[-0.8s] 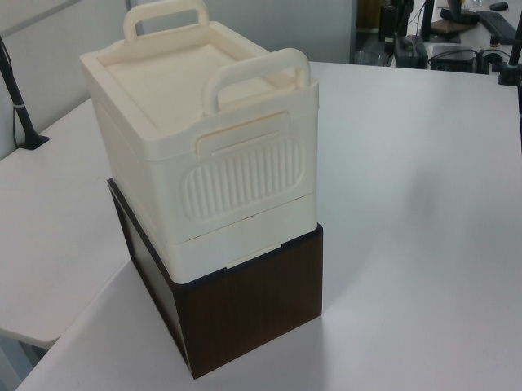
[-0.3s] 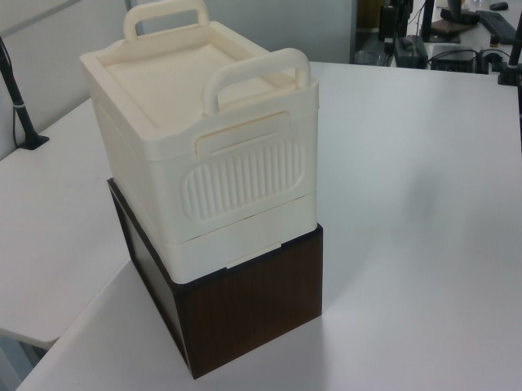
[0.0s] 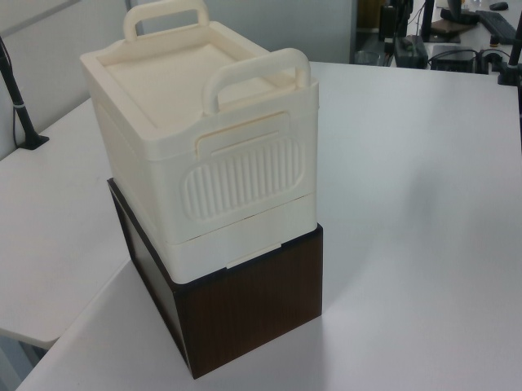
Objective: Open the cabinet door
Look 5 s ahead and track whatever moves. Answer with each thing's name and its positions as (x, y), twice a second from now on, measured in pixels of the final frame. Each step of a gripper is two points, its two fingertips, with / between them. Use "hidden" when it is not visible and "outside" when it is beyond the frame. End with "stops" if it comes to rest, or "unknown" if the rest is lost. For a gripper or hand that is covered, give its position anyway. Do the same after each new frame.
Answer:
gripper: (402, 38)/(390, 54) (381, 63)/(375, 78) (352, 81)/(357, 99) (317, 113)/(337, 136) (301, 132)/(317, 149) (306, 141)/(310, 145) (313, 139)/(317, 143) (346, 123)/(361, 135) (349, 91)/(375, 110) (318, 97)/(346, 118) (321, 94)/(353, 115)

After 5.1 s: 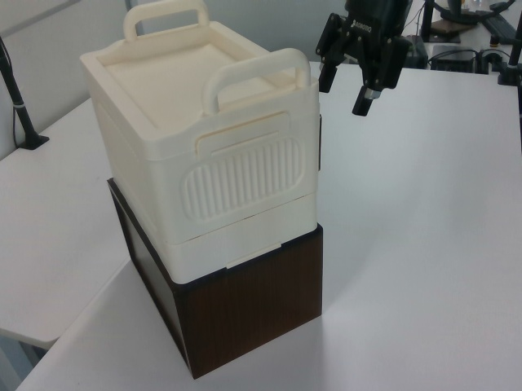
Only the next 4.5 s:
cream plastic cabinet door: (272, 117) (272, 117) (274, 116) (277, 115) (284, 111) (295, 98) (287, 77) (280, 74) (271, 71) (269, 70)
gripper: (323, 94)/(357, 115) (326, 97)/(366, 119) (319, 107)/(357, 130) (316, 115)/(351, 138) (332, 103)/(366, 123) (340, 85)/(365, 104) (340, 56)/(350, 73) (339, 56)/(345, 74) (335, 62)/(339, 80) (365, 58)/(358, 75)

